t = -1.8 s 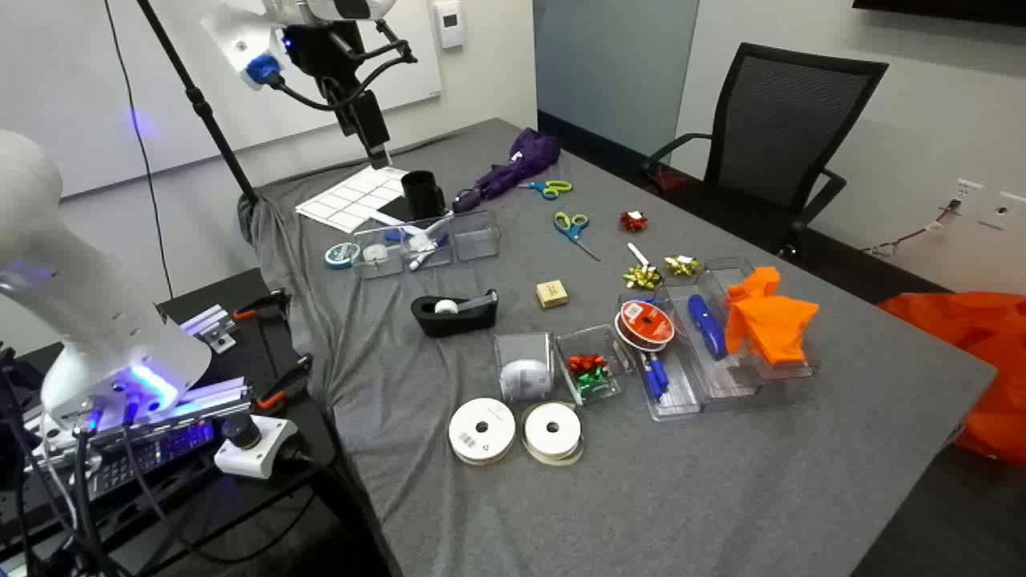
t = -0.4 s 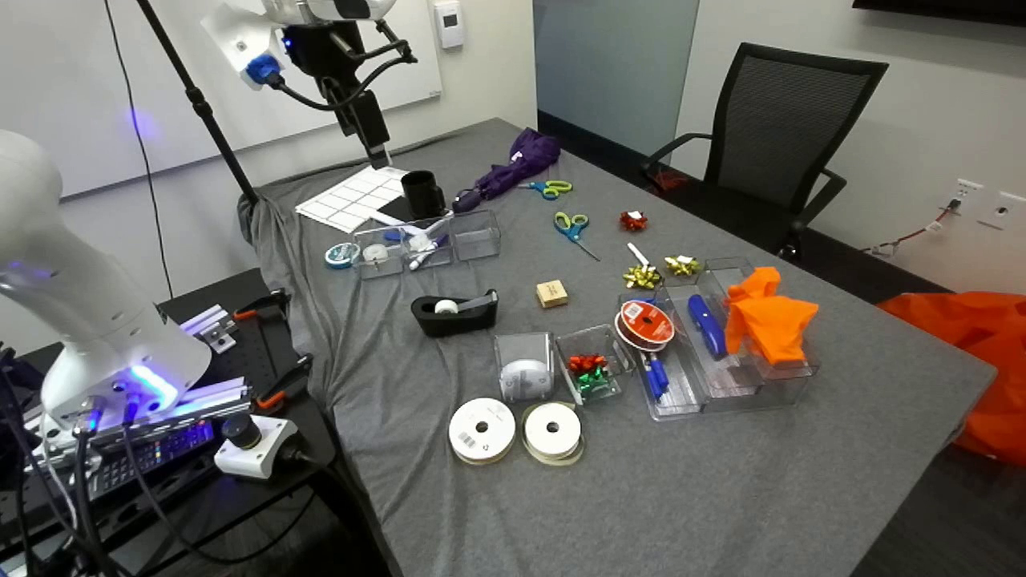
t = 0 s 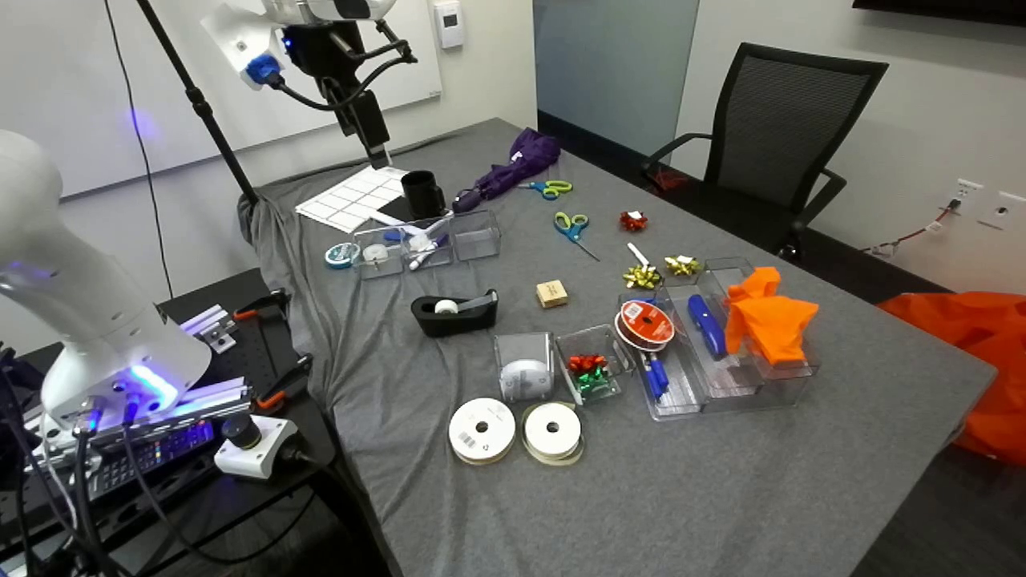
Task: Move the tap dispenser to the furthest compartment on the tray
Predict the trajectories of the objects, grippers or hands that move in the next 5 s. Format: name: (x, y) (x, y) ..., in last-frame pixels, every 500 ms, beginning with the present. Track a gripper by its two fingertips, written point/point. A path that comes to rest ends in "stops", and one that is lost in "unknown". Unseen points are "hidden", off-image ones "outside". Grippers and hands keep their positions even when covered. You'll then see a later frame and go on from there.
gripper: (382, 163)/(353, 135) (382, 163)/(353, 135) (382, 163)/(353, 135) (382, 163)/(353, 135) (382, 163)/(353, 135) (382, 163)/(353, 135) (382, 163)/(353, 135) (382, 163)/(353, 135) (385, 164)/(357, 136) (419, 181)/(395, 155) (426, 191)/(403, 164)

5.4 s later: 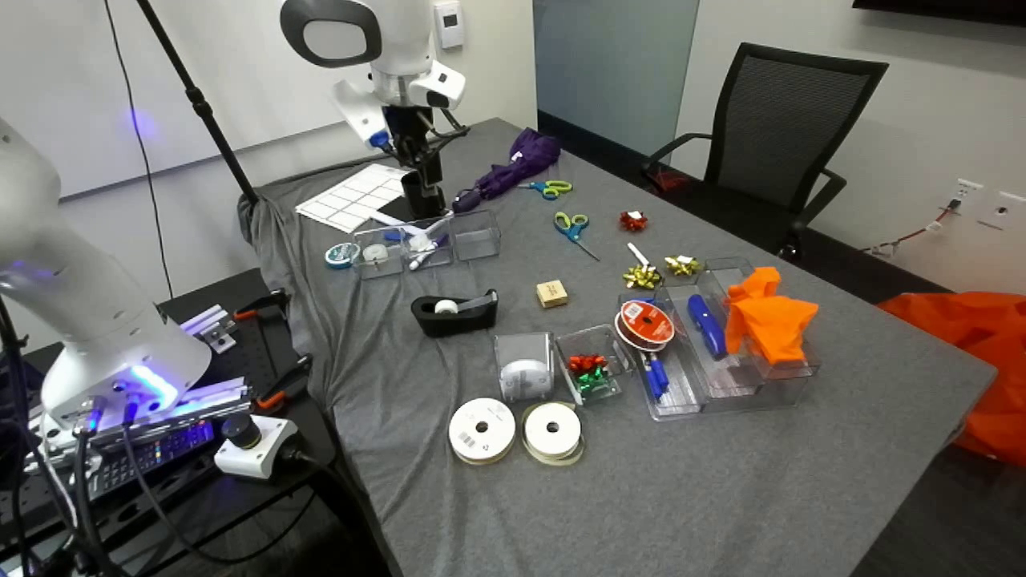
gripper: (430, 193)/(407, 167) (431, 198)/(410, 176) (432, 222)/(410, 201) (437, 243)/(415, 224) (436, 245)/(422, 233) (435, 245)/(420, 231) (429, 241)/(416, 230) (426, 241)/(413, 228) (427, 249)/(413, 236) stops

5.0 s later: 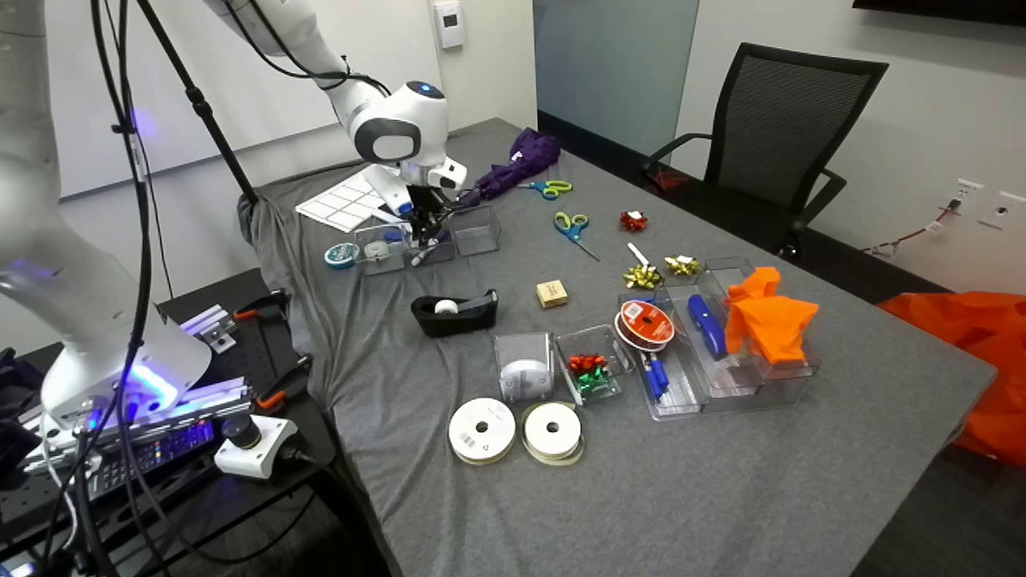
small clear tape dispenser: (422, 240) (420, 234) (420, 234) (418, 227) (421, 212) (441, 192) (470, 196) (478, 210) (475, 224) (475, 231) (475, 232)
gripper: (424, 247)/(418, 240) (424, 245)/(423, 244) (424, 244)/(423, 243) (425, 235)/(424, 234) (424, 219)/(423, 219) (444, 194)/(443, 193) (479, 199)/(478, 198) (479, 221)/(479, 220) (478, 224)/(478, 223) (481, 230)/(476, 219) (477, 225)/(467, 204)

